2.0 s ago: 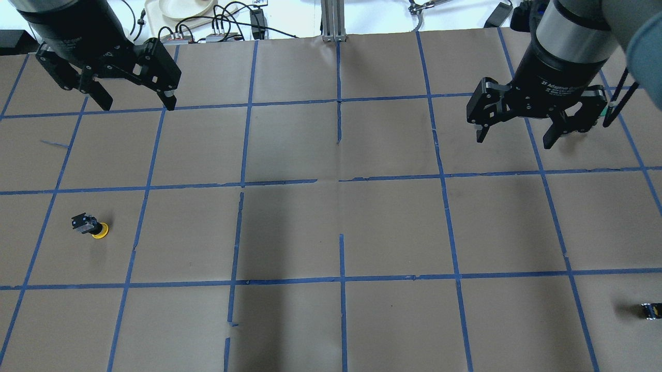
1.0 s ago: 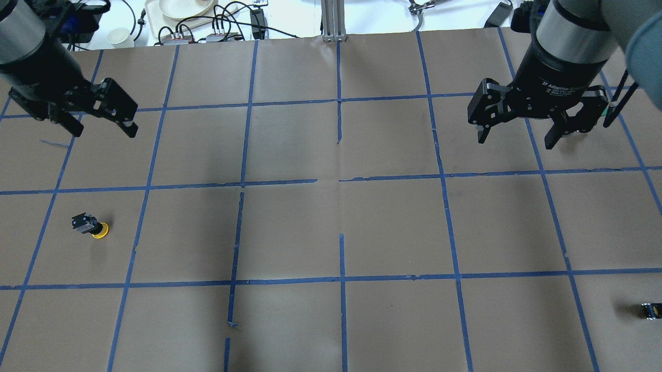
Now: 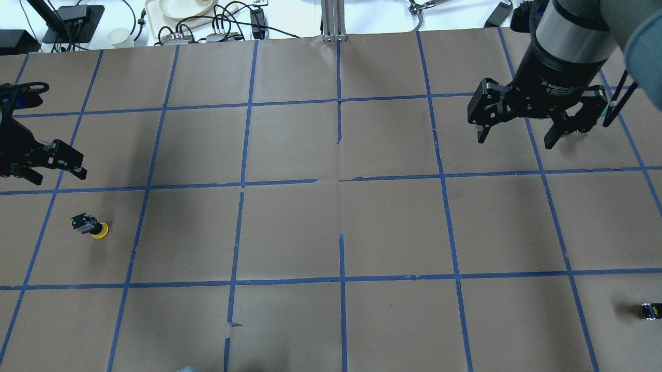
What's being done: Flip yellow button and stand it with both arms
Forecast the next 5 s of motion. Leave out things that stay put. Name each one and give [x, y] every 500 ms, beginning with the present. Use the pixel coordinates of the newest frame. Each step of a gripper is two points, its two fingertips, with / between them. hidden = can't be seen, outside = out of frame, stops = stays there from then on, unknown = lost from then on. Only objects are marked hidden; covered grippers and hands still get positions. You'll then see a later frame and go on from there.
yellow push button: [90, 226] [90, 226] [90, 226] [90, 226] [90, 226] [90, 226] [141, 197] [220, 162] [293, 127] [331, 100] [362, 77]
robot's left gripper: [51, 199]/[90, 193] [61, 217]/[98, 210] [59, 223]/[95, 215] [65, 226]/[97, 218] [70, 224]/[96, 218] [78, 216]/[94, 212] [106, 189]/[121, 184] [213, 163]/[223, 155] [301, 120]/[306, 106] [342, 86]/[344, 69] [356, 80]/[357, 63]
robot's right gripper: [483, 140]/[544, 145] [483, 140]/[544, 145] [483, 142]/[545, 147] [483, 141]/[544, 146] [482, 142]/[544, 147] [484, 143]/[545, 148] [485, 142]/[546, 148] [487, 134]/[544, 148] [447, 101]/[489, 140] [411, 57]/[435, 113] [396, 37]/[413, 102]

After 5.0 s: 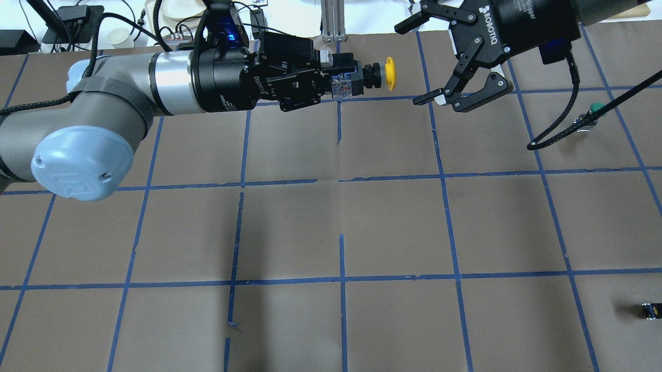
yellow push button: [362, 77] [363, 78] [363, 78] [364, 78] [369, 79] [412, 99] [485, 131] [531, 152] [568, 162] [599, 173] [613, 183]
robot's left gripper: [356, 80]/[357, 63] [356, 81]/[357, 64] [356, 81]/[357, 64] [356, 81]/[357, 65] [348, 84]/[349, 48] [323, 103]/[334, 64] [275, 107]/[303, 77] [226, 111]/[265, 91] [176, 116]/[223, 101] [133, 111]/[187, 101] [129, 116]/[184, 108]
robot's right gripper: [395, 37]/[412, 103] [380, 46]/[398, 112] [377, 55]/[392, 110] [376, 70]/[383, 99] [379, 68]/[387, 96] [425, 89]/[438, 114] [497, 119]/[517, 131] [538, 140]/[558, 140] [572, 155]/[588, 146] [600, 167]/[610, 154] [630, 184]/[636, 169]

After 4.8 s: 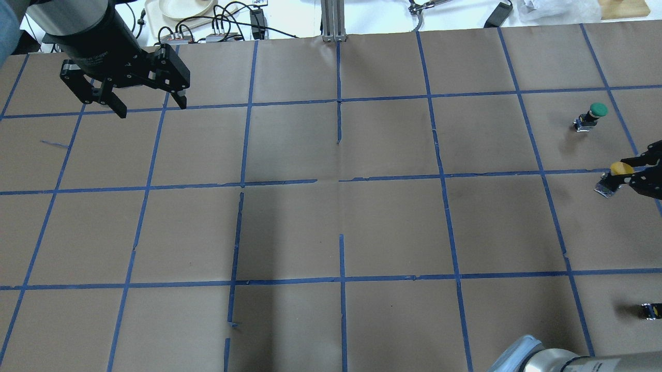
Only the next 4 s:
yellow push button: [613, 179] [613, 187] [612, 194] stops
robot's right gripper: [616, 175]/[624, 161] [628, 191]/[634, 176] [621, 193]/[627, 178] [622, 200]/[633, 174] [636, 183]/outside [611, 135]/[656, 135] [558, 109]/[612, 121] [484, 120]/[542, 133] [477, 133]/[539, 143]

